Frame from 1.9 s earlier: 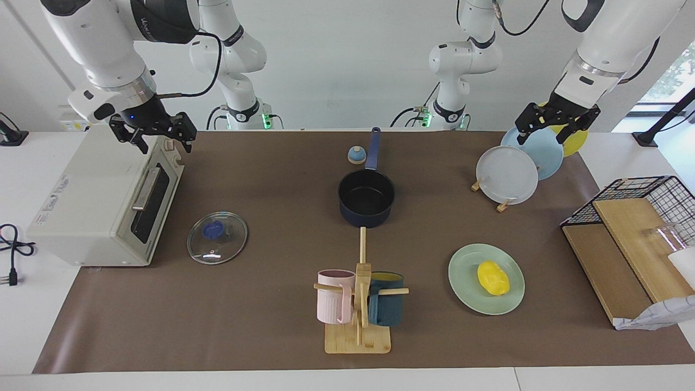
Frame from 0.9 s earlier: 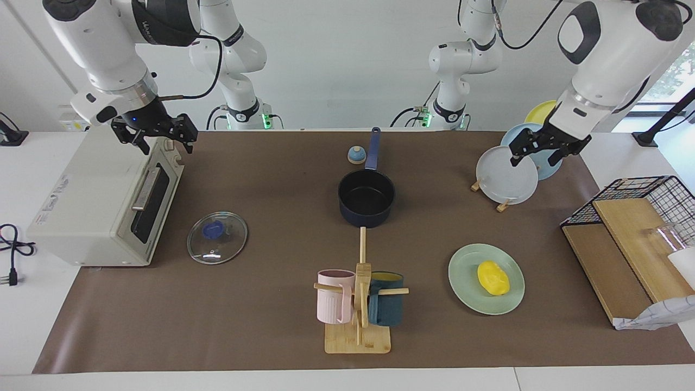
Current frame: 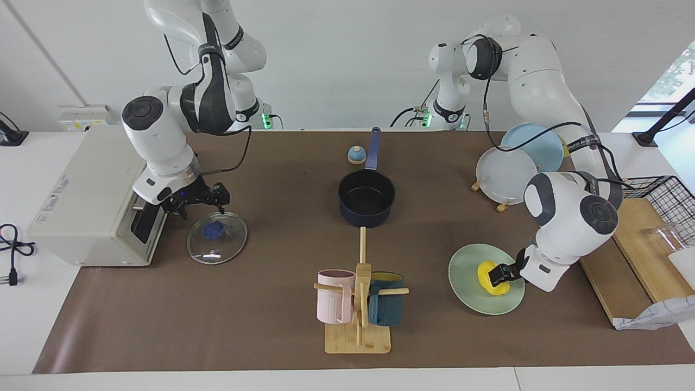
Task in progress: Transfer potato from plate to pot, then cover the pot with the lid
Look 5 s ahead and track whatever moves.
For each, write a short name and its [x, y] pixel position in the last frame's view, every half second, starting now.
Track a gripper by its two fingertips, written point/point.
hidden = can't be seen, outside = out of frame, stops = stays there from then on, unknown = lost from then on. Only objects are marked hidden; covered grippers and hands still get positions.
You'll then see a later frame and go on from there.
yellow potato: [493, 278] [493, 278] [493, 278] [495, 279] [502, 247] [420, 185] [376, 182] [372, 193] [370, 196] stops
glass lid with blue knob: [217, 238] [217, 238] [217, 238] [217, 238] [217, 238] [217, 238] [218, 236] [217, 233] [220, 215] [234, 196] [266, 189]
robot's left gripper: [495, 283]/[525, 279] [485, 288]/[515, 284] [483, 284]/[514, 280] [485, 282]/[506, 280] [491, 254]/[513, 251] [408, 176]/[430, 172] [358, 183]/[378, 181] [360, 198]/[380, 196] [357, 200]/[376, 199] [355, 199]/[374, 198] [359, 196]/[387, 195]
robot's right gripper: [186, 217]/[221, 212] [194, 229]/[227, 223] [196, 234]/[227, 229] [200, 238]/[227, 233] [200, 238]/[227, 233] [201, 237]/[228, 232] [206, 237]/[224, 233] [207, 237]/[224, 232] [200, 213]/[216, 209] [226, 197]/[242, 194] [254, 191]/[271, 189]

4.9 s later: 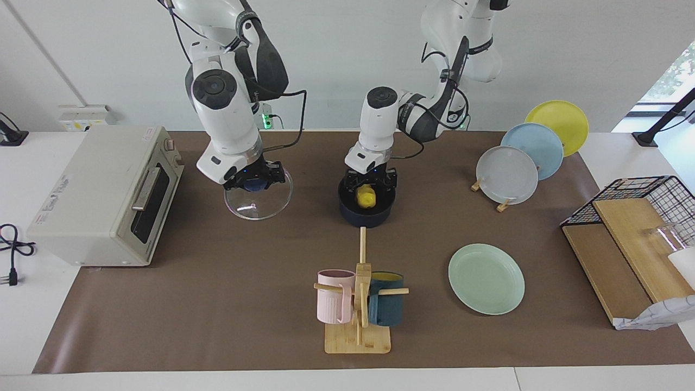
glass lid with blue knob: [258, 190] [312, 184] [355, 185] [370, 191] stops
robot's left gripper: [354, 197]/[382, 196] [441, 178]/[475, 176] [520, 157]/[555, 156] [513, 150]/[549, 150] [518, 139]/[555, 138] stops
robot's right gripper: [250, 192]/[267, 190] [297, 190]/[313, 189] [357, 183]/[372, 183] [364, 194]/[378, 194] [358, 196]/[371, 197] [358, 196]/[372, 196] [357, 192]/[371, 193] [358, 190]/[371, 191] [359, 192]/[373, 193] [358, 192]/[375, 193] [342, 194]/[373, 196]

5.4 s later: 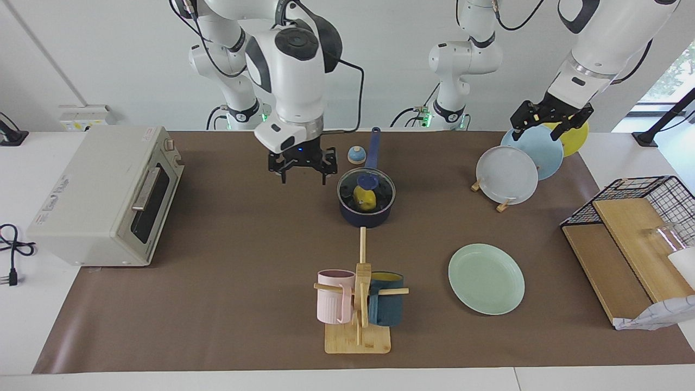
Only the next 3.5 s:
robot's right gripper: [285, 182]/[321, 183] [198, 158]/[239, 158] [169, 143]/[210, 143] [163, 147]/[202, 148] [157, 147]/[197, 148] [158, 147]/[197, 148] [151, 146]/[191, 149] [150, 145]/[188, 146]

